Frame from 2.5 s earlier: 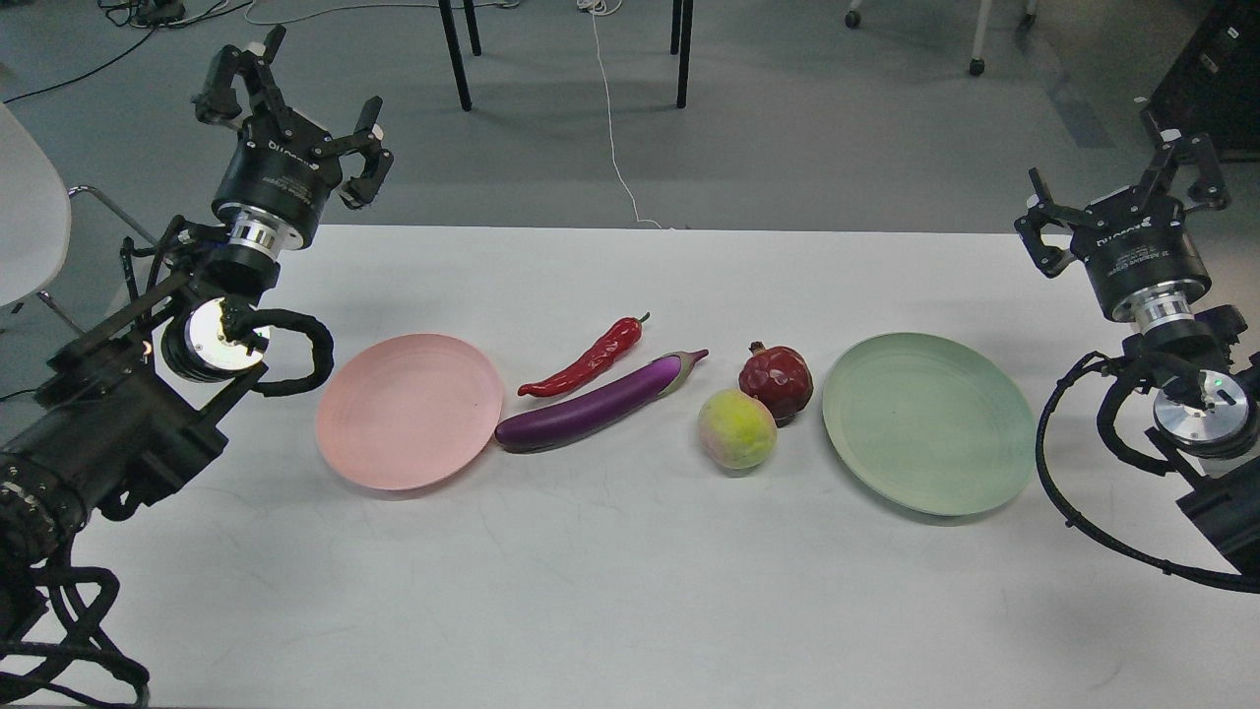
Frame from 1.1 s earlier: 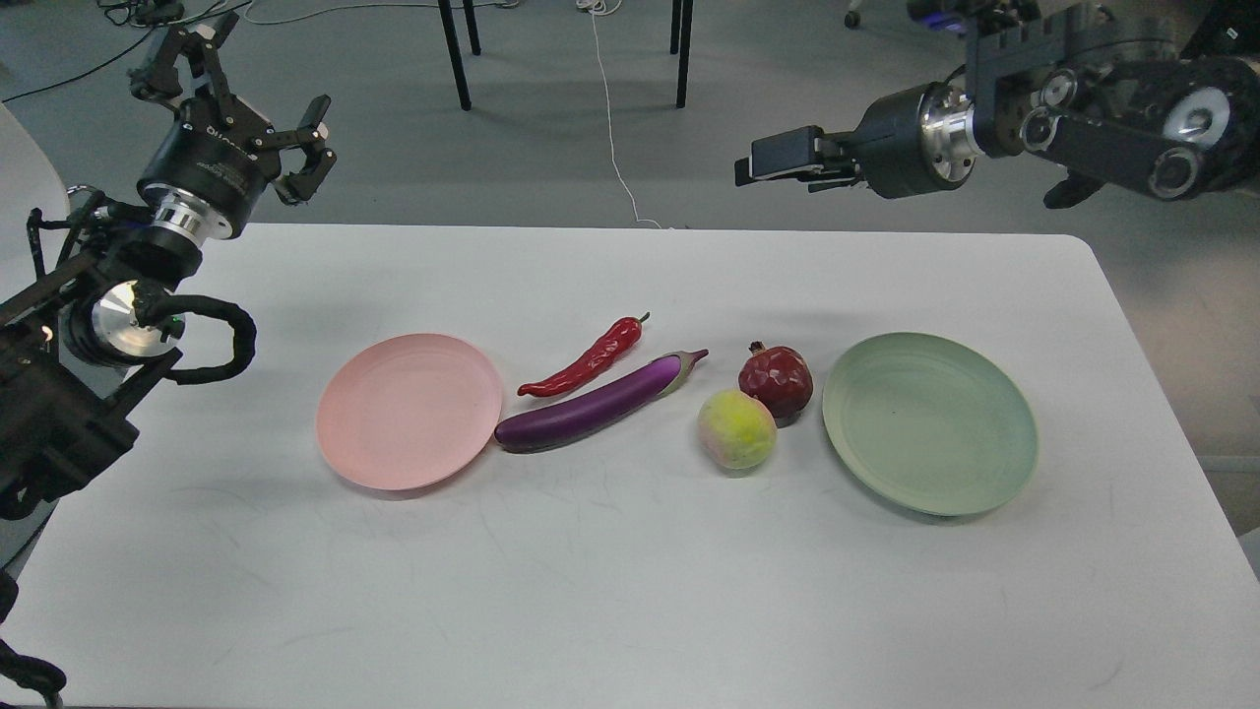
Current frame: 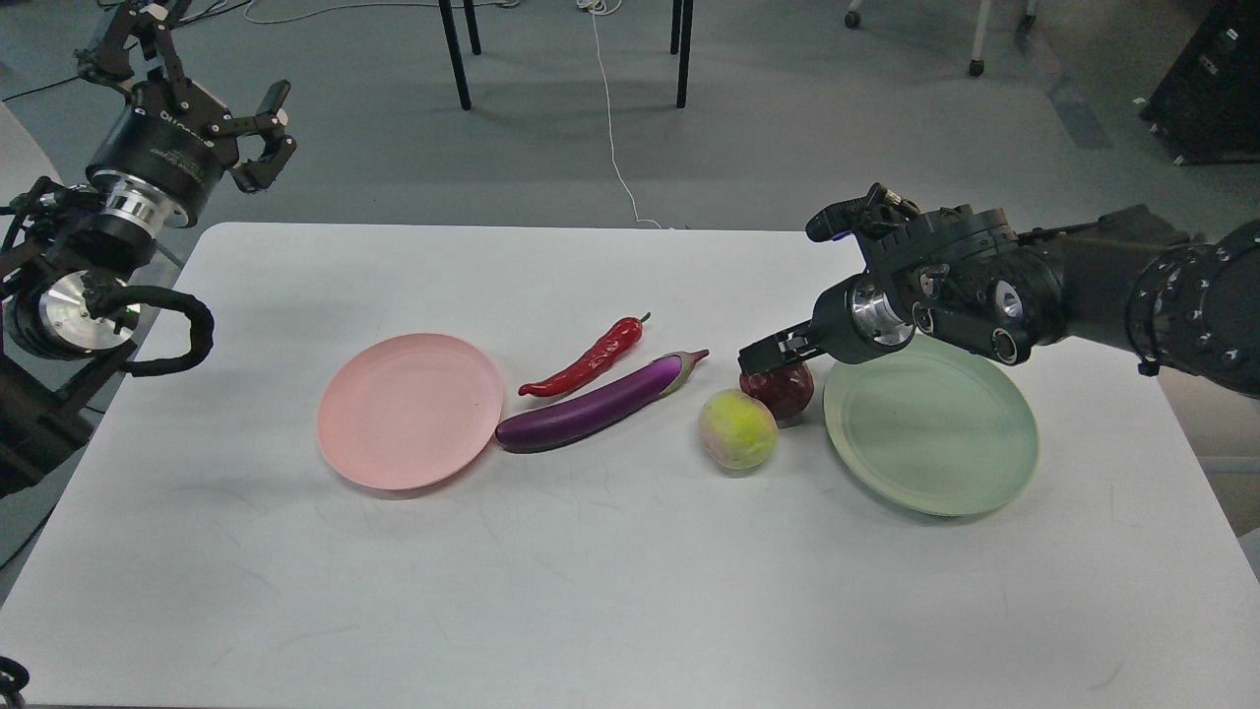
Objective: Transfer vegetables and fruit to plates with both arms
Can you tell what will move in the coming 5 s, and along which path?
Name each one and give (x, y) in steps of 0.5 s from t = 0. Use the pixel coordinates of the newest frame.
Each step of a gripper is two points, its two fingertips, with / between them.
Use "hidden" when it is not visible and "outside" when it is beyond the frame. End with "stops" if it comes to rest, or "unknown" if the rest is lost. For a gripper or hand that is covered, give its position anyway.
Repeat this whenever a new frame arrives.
dark red pomegranate: (776, 382) (816, 348) (870, 301) (978, 386) (979, 378) (986, 395) stops
yellow-green peach: (736, 429) (736, 429) (736, 429) (736, 429) (736, 429) (736, 429) (745, 444) (743, 454) (744, 451) (783, 368) (901, 413)
robot's left gripper: (187, 2)/(281, 81) outside/(279, 78) outside/(264, 67) outside/(268, 65) outside/(269, 65) outside/(260, 60) outside/(251, 57) outside/(239, 55) outside/(224, 55) outside/(221, 54) outside/(232, 57)
robot's right gripper: (744, 363)/(803, 346) (754, 374)/(791, 363) (839, 293)/(880, 286) (950, 375)/(1011, 371) (874, 305)/(938, 307) (709, 362)/(769, 351) (689, 436)/(748, 408) (711, 438)/(769, 403) (715, 462)/(755, 435) (746, 376)/(784, 356) (878, 414)/(930, 395)

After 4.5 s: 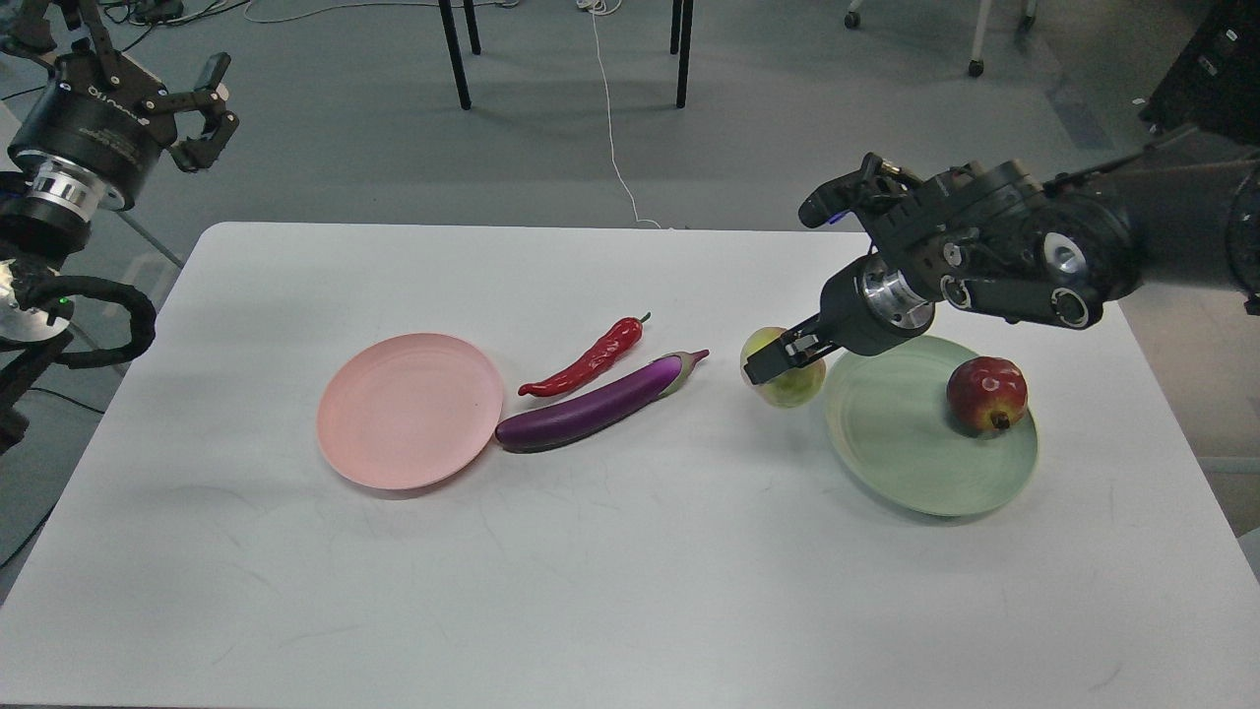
yellow-green peach: (784, 366) (903, 414) stops
long purple eggplant: (598, 406) (598, 406) (598, 406) (598, 406) (598, 406) (598, 406) (598, 406) (618, 408) (553, 404) (453, 403) (411, 404)
robot's left gripper: outside/(221, 53) outside/(232, 57) outside/(250, 52) outside/(461, 61) (673, 274)/(616, 263) (634, 414)/(602, 367) (614, 421)/(598, 398) (625, 417)/(618, 408) (654, 359)/(648, 351) (443, 363)/(436, 355) (431, 420)/(386, 378)
robot's right gripper: (750, 374)/(788, 355) (877, 416)/(931, 396) (872, 348)/(937, 337) (918, 122)/(928, 193) (1169, 64)/(1073, 145) (1244, 177)/(1135, 235) (1241, 176)/(1132, 234) (1244, 169)/(1134, 227) outside/(1149, 217) (1252, 137)/(1139, 199) outside/(1147, 196)

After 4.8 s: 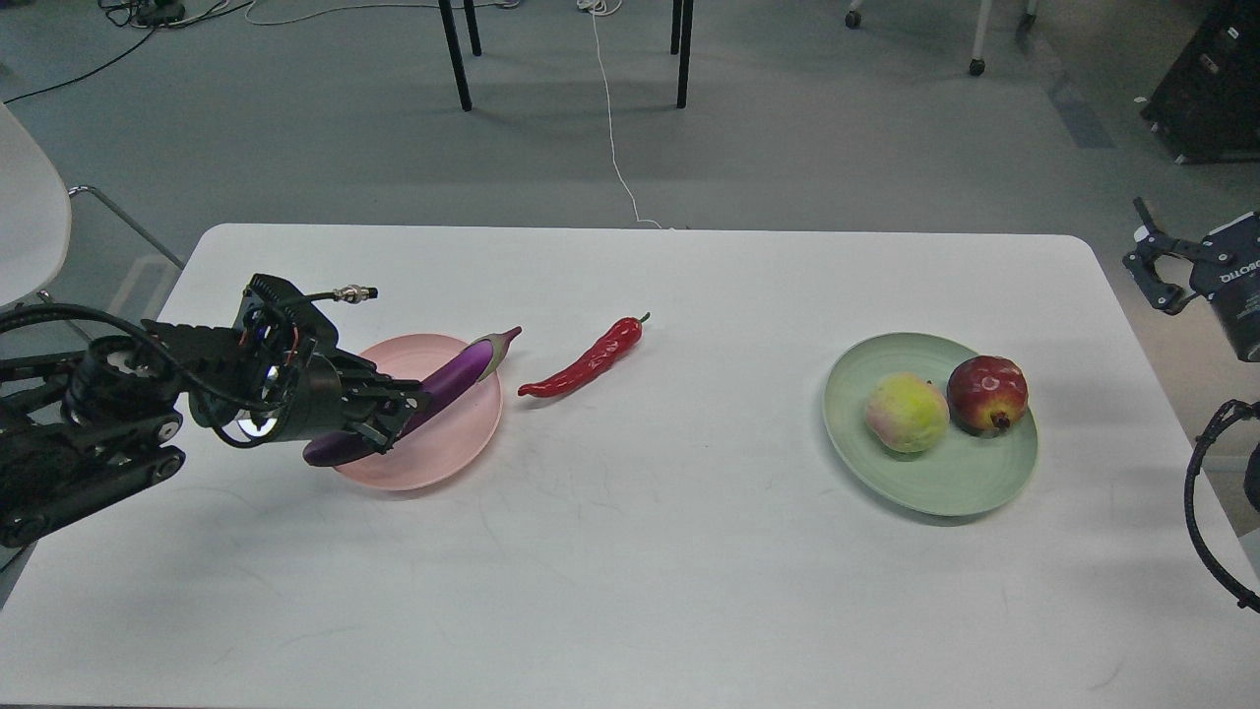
red chili pepper: (589, 360) (589, 360) (589, 360) (589, 360) (589, 360) (605, 369) (621, 373) (568, 298) (418, 362) (389, 386) (390, 396)
robot's left gripper: (430, 424)/(397, 392) (440, 376)/(387, 339) (567, 336)/(516, 298) (644, 386)/(600, 343) (612, 396)/(578, 361) (605, 394)/(588, 376) (613, 395)/(609, 389) (611, 314)/(605, 307) (403, 392)/(397, 386) (400, 406)/(372, 383) (445, 252)/(392, 250)
robot's right gripper: outside/(1146, 196) (1258, 137)/(1145, 200) (1258, 142)/(1146, 205) (1257, 143)/(1145, 206) (1256, 143)/(1144, 206) (1258, 142)/(1145, 205) (1258, 140)/(1146, 203) outside/(1158, 196) outside/(1171, 191) outside/(1189, 187) outside/(1191, 188)

